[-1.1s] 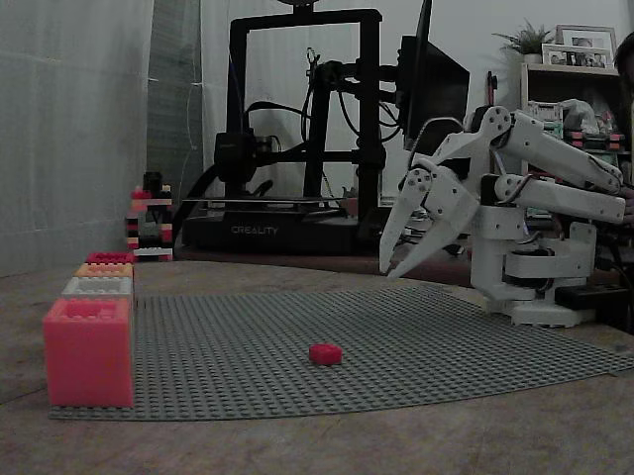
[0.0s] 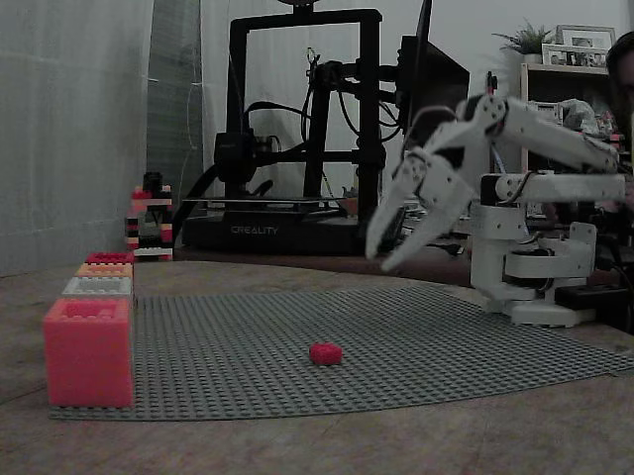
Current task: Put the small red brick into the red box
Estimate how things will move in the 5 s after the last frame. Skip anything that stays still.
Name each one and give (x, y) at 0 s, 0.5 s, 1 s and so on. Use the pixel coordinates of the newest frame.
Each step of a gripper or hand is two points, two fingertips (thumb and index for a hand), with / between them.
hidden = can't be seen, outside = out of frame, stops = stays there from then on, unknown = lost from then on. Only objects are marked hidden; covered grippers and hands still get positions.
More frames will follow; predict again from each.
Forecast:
small red brick: (325, 353) (325, 353) (325, 353) (325, 353) (328, 353) (332, 352) (242, 260) (173, 217) (128, 212) (107, 234) hidden
human hand: outside (600, 140)/(593, 143) (597, 141)/(590, 145) (594, 142)/(586, 146) (593, 142)/(585, 147) (592, 142)/(584, 147) (583, 141)/(574, 146) (569, 146)/(558, 153) (559, 151)/(547, 161) (558, 151)/(547, 162) (565, 148)/(554, 153)
gripper: (379, 266)/(372, 262) (359, 263)/(334, 252) (350, 320)/(317, 318) (336, 337)/(302, 336) (343, 348)/(307, 349) (345, 361)/(317, 363) (277, 301)/(262, 298) (154, 187)/(146, 180) (127, 233)/(121, 226) (108, 241)/(102, 233) (112, 259)/(100, 244)

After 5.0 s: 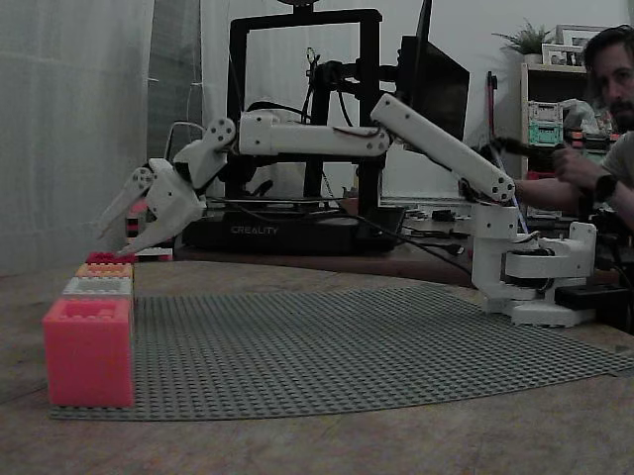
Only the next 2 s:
gripper: (112, 259)/(100, 244) (195, 191)/(195, 190) (384, 278)/(384, 278) (393, 285)/(393, 285) (390, 281)/(390, 281)

